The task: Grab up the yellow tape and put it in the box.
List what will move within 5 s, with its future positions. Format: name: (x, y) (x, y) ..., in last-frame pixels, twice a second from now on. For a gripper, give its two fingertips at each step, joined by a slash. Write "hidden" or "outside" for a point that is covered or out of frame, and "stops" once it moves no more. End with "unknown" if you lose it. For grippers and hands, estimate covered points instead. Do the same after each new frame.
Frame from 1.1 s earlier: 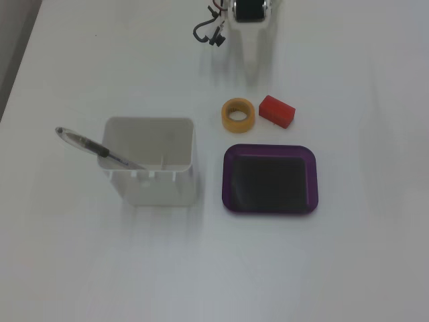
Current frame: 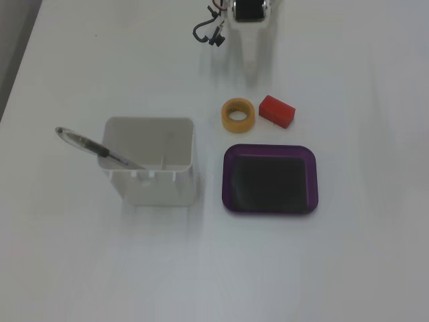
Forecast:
yellow tape roll: (238, 115) (238, 115) (238, 115) (238, 115) (238, 115) (248, 107) (265, 94) (282, 81) (277, 117) (270, 150) (259, 168)
gripper: (249, 71)/(249, 71) (249, 67)/(249, 67) (248, 67)/(248, 67) (248, 64)/(248, 65) (248, 90)/(248, 99) (248, 101)/(248, 110) (247, 101)/(248, 103) (281, 79)/(281, 79) (306, 90)/(307, 90) (265, 146)/(265, 146) (262, 158)/(262, 158)

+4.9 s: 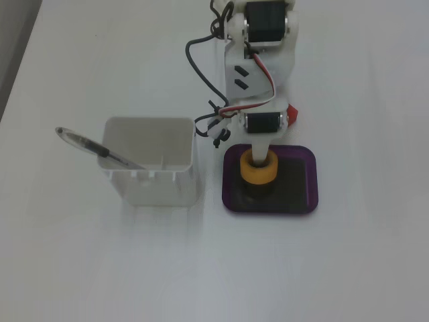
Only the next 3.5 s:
yellow tape roll: (259, 166) (261, 176) stops
gripper: (262, 158)/(262, 158) (263, 159)/(264, 164) (263, 118)/(265, 124) (259, 41)/(261, 43) (255, 74)/(256, 77) (255, 72)/(256, 74) (254, 71)/(255, 73) (254, 70)/(254, 70)

